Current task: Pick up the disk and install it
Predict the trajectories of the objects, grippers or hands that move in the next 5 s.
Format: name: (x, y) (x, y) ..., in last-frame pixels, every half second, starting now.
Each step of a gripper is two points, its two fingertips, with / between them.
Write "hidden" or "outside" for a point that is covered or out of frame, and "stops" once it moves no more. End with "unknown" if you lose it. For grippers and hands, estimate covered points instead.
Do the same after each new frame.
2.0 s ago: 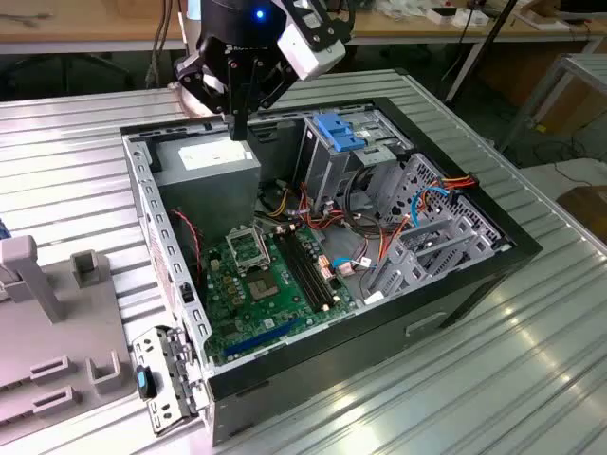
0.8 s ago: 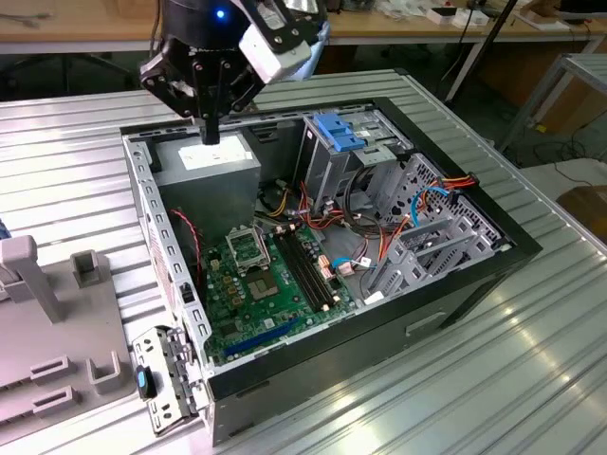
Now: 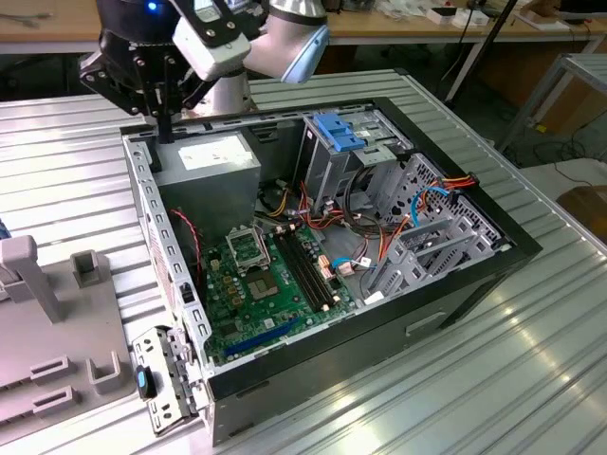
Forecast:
gripper: (168, 140)/(168, 140) (140, 142)/(140, 142) (110, 145)/(109, 145) (72, 149)/(71, 150) (31, 155)/(30, 155) outside outside outside outside stops

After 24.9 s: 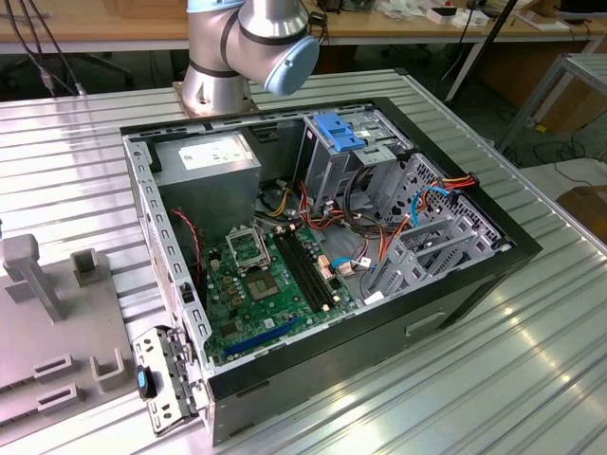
hard disk in blue caddy: (0, 224) hidden hidden hidden hidden hidden (8, 116) (36, 103) (64, 90) (92, 78) (109, 70)
gripper: outside outside outside outside outside outside outside outside outside (9, 25)/(11, 42) (80, 25)/(86, 41)

